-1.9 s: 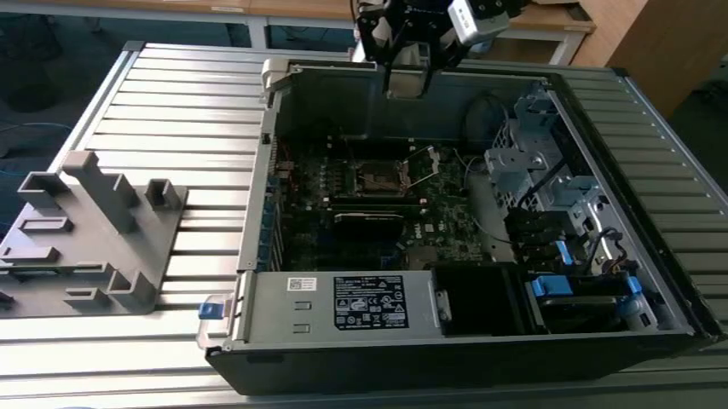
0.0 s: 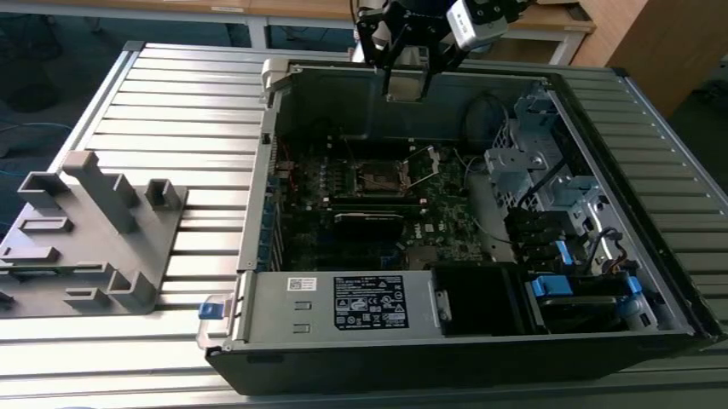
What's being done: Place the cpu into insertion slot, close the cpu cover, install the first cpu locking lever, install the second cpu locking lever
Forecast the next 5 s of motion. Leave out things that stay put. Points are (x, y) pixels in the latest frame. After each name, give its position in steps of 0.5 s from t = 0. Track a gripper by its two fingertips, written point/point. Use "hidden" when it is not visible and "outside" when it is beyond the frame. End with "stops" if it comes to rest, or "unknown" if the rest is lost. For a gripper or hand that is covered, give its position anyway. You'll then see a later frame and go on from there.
silver CPU chip: (405, 89) (405, 90) (405, 91) (404, 93) (404, 94) (403, 96) (403, 100) (402, 103) (400, 105) (399, 108) (398, 112)
gripper: (418, 99)/(386, 98) (418, 100)/(386, 99) (418, 101)/(386, 100) (418, 101)/(386, 101) (417, 103)/(386, 102) (417, 105)/(386, 104) (416, 108)/(385, 107) (415, 112)/(384, 111) (413, 116)/(382, 116) stops

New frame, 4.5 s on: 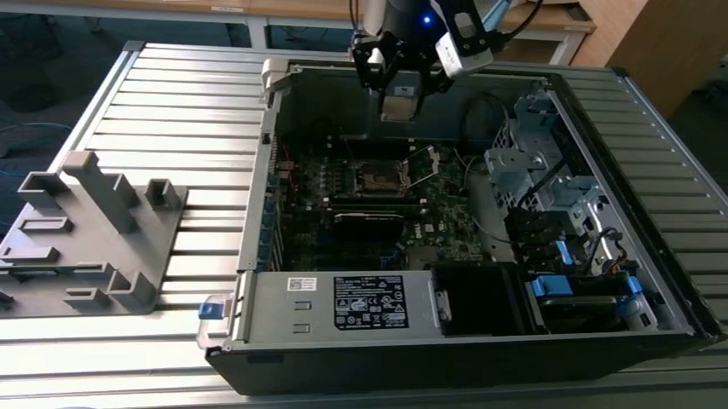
silver CPU chip: (399, 108) (398, 112) (396, 115) (394, 120) (392, 125) (390, 130) (389, 135) (387, 140) (385, 144) (383, 149) (381, 153)
gripper: (413, 117)/(382, 116) (412, 118)/(382, 117) (411, 122)/(381, 122) (408, 126)/(378, 126) (406, 130)/(377, 130) (405, 135)/(376, 135) (403, 139)/(375, 139) (401, 144)/(373, 144) (400, 148)/(372, 149) (399, 152)/(371, 153) (397, 157)/(370, 157)

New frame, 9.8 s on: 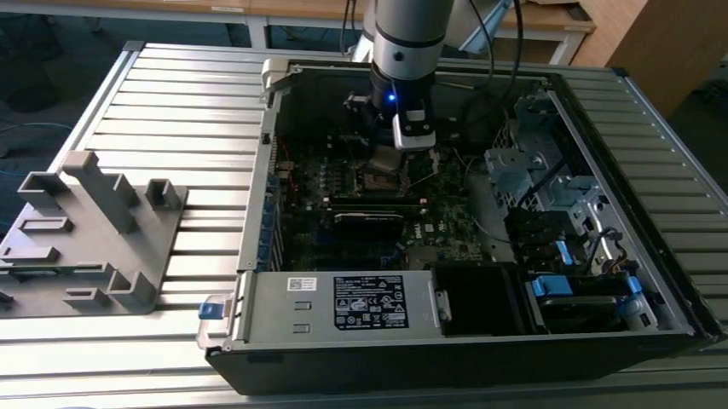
gripper: (403, 166)/(377, 158) (403, 167)/(378, 158) (403, 168)/(379, 157) (403, 169)/(381, 157) (403, 171)/(382, 157) (403, 172)/(384, 156) (403, 173)/(385, 157) (403, 175)/(387, 157) stops

